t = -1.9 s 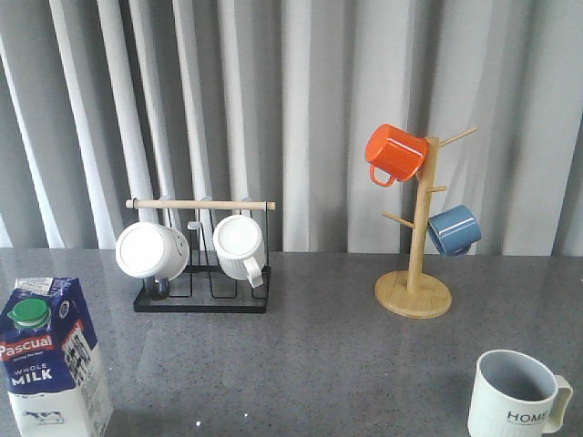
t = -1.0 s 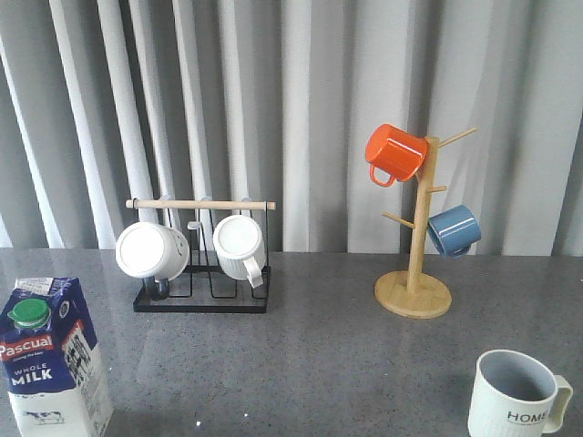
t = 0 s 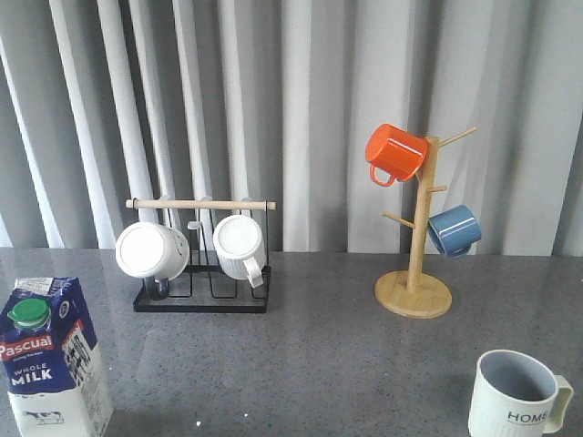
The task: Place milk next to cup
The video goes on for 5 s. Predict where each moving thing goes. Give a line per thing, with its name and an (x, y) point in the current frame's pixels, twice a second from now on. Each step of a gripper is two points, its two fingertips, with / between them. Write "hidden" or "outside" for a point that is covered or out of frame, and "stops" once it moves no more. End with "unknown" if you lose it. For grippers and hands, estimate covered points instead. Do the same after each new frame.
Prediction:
robot's right gripper: outside outside outside outside outside outside outside outside outside (574, 431)/outside (578, 409)/outside

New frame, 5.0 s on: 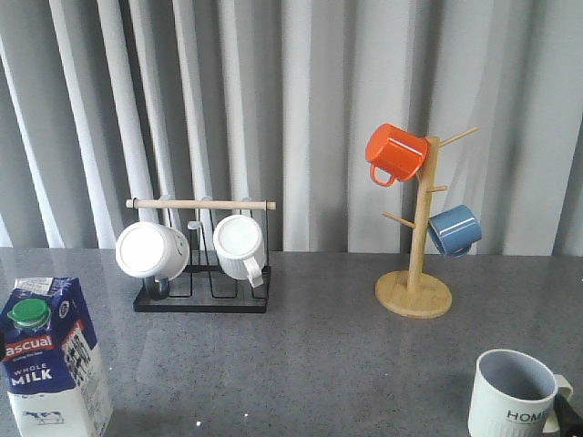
white HOME mug: (516, 400) (514, 399) (507, 397) (481, 391) (454, 385) (401, 385) (334, 389) (335, 391) (329, 394) (322, 394) (318, 395)
robot's right gripper: (579, 410)/outside (574, 424)/outside (559, 415)/outside (564, 392)/(568, 392) (541, 373)/(543, 373) (424, 361)/(426, 361) (379, 384)/(381, 384) (380, 386)/(383, 385) (366, 402)/(386, 399) (360, 398)/(383, 393) (361, 417)/(384, 412)

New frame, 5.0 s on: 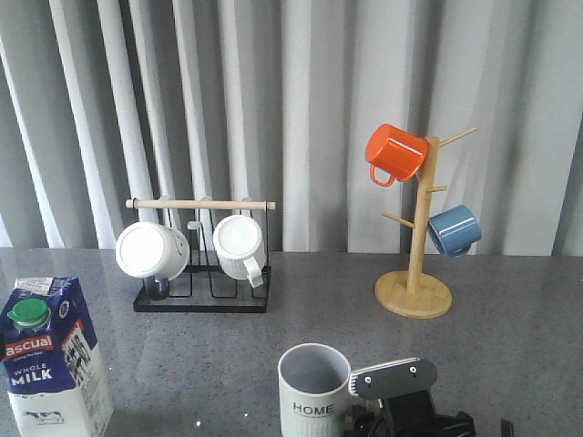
robot's left gripper: outside outside outside outside outside outside outside outside outside/(11, 345) outside/(47, 342) outside/(57, 339)
robot's right gripper: (361, 417)/(384, 412) (358, 407)/(381, 402) (354, 383)/(374, 374) (426, 319)/(435, 313) outside outside stops

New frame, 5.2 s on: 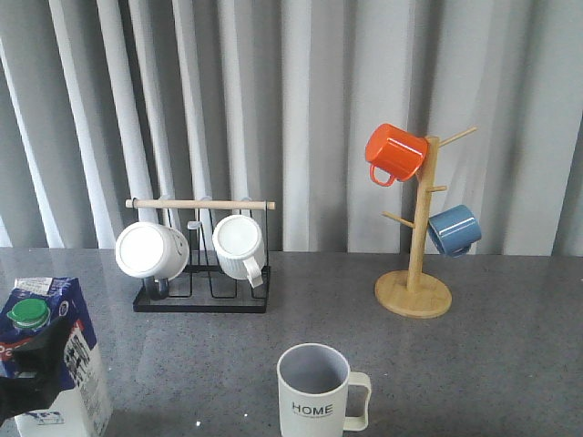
blue and white milk carton: (55, 363) (55, 363) (55, 363) (55, 362) (55, 352) (69, 325) (116, 339) (136, 350) (148, 350) (188, 349) (231, 358)
robot's left gripper: outside/(52, 326) outside/(66, 321) (4, 325)/(72, 323) (18, 324)/(66, 322) (20, 312)/(54, 311) (33, 290)/(68, 290) (92, 292)/(124, 294) (109, 315)/(140, 316) (121, 303)/(155, 302) (168, 296)/(202, 294) (217, 315)/(250, 316)

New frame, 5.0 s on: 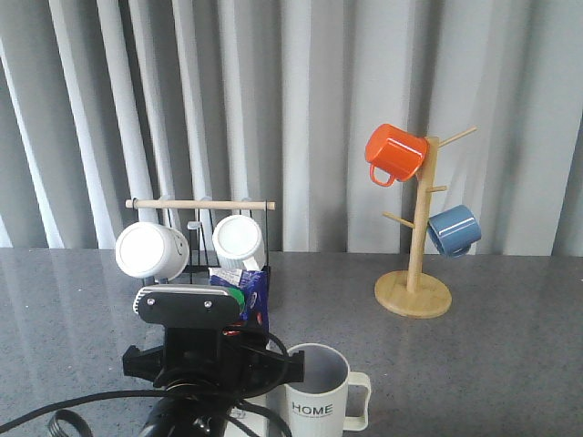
blue and white milk carton: (232, 359) (234, 349) (233, 355) (222, 361) (210, 361) (218, 361) (226, 361) stops
robot's left gripper: (217, 314)/(250, 315) (215, 299)/(248, 299) (202, 323)/(236, 323) (204, 319)/(237, 319) (182, 325)/(216, 321) (190, 325)/(224, 324) (212, 322)/(245, 325) (210, 326)/(249, 327) (202, 330)/(268, 332) (159, 250)/(233, 251) (23, 117)/(25, 117)

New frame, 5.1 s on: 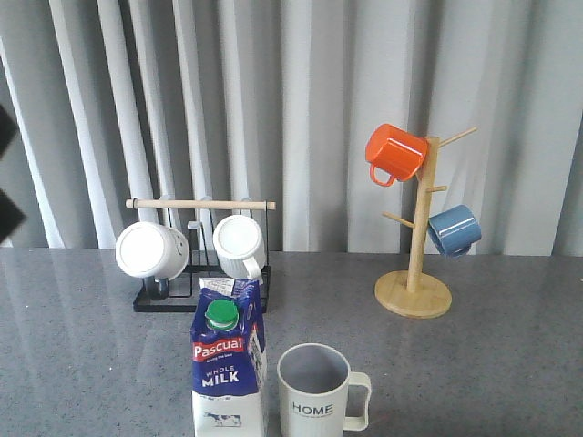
robot's left gripper: outside outside (53, 275)/(53, 275) outside outside outside stops

